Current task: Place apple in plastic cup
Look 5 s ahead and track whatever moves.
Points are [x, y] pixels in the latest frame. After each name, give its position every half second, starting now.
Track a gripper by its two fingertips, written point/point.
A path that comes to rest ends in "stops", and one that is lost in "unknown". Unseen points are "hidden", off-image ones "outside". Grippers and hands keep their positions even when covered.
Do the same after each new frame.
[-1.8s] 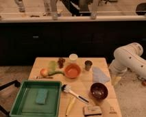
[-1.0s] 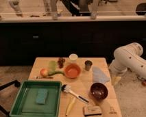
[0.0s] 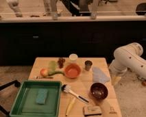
robot's right gripper: [113, 85]/[109, 68] [113, 85]/[109, 68] [113, 85]/[109, 68] [113, 85]/[109, 68] [113, 85]/[109, 69] [113, 85]/[109, 69] [113, 85]/[109, 69] [113, 85]/[109, 69] [113, 85]/[109, 69] [113, 85]/[109, 69] [109, 87]/[103, 70]

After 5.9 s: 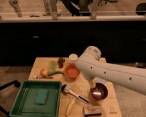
robot's right gripper: [93, 88]/[83, 72] [85, 87]/[75, 72] [86, 87]/[75, 72] [82, 84]/[72, 71] [76, 80]/[65, 68] [70, 77]/[58, 66] [64, 77]/[52, 67] [62, 78]/[50, 69] [62, 78]/[50, 69] [53, 76]/[40, 69] [47, 75]/[34, 70]

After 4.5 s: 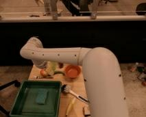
red-yellow apple: [44, 73] [44, 73] [44, 73] [44, 73] [44, 73] [45, 73] [45, 73] [45, 72] [44, 69] [45, 65] [48, 62]
robot's right gripper: [53, 76]/[40, 69] [47, 75]/[34, 70] [45, 76]/[33, 71] [44, 75]/[32, 71] [47, 74]/[36, 70] [49, 76]/[38, 72] [46, 75]/[41, 74] [44, 74]/[43, 73] [43, 71]/[42, 70] [45, 66]/[44, 66] [47, 63]/[47, 63]

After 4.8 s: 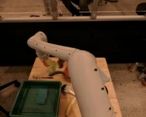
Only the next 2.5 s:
red-yellow apple: [47, 62] [50, 60] [50, 62] [50, 62] [50, 62] [51, 62]
robot's right gripper: [46, 64]/[45, 64] [49, 62]/[48, 62] [49, 64]/[49, 63] [49, 63]/[48, 63] [49, 64]/[48, 63] [50, 64]/[50, 63]

